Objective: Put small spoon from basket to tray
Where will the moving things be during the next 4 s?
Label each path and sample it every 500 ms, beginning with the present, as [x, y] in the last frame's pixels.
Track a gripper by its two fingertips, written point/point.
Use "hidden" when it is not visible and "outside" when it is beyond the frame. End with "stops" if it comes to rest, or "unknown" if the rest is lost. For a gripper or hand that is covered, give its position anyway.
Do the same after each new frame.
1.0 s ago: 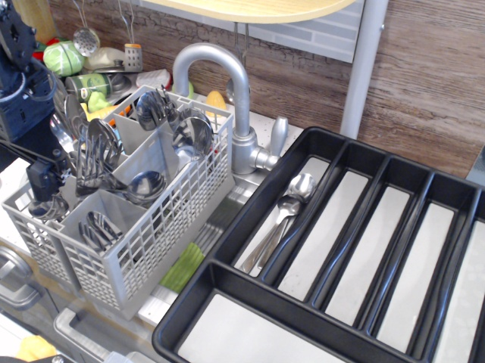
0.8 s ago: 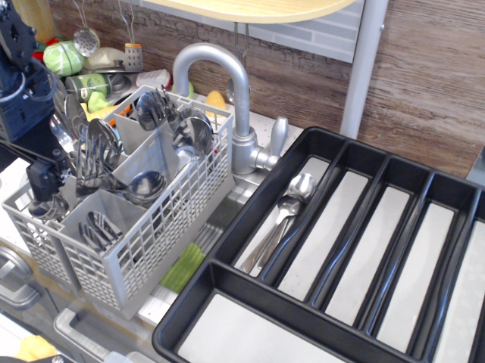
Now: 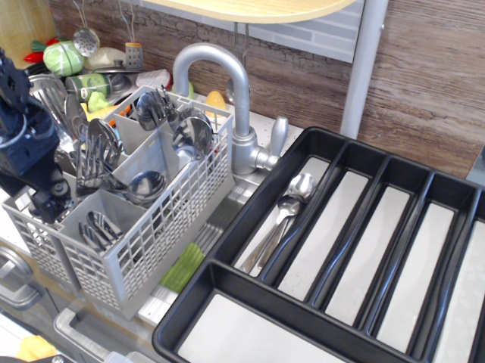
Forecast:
small metal spoon: [58, 225] hidden hidden hidden [121, 76] [188, 88] [227, 127] [246, 179] [252, 200]
dark blue robot gripper: [50, 223]/[64, 211] [42, 209]/[50, 202] [25, 180]/[33, 174] [58, 105]/[67, 103] [129, 53]/[140, 54] [196, 67]/[208, 67] [233, 108]/[245, 107] [245, 152]/[256, 148] [252, 175]/[261, 171]

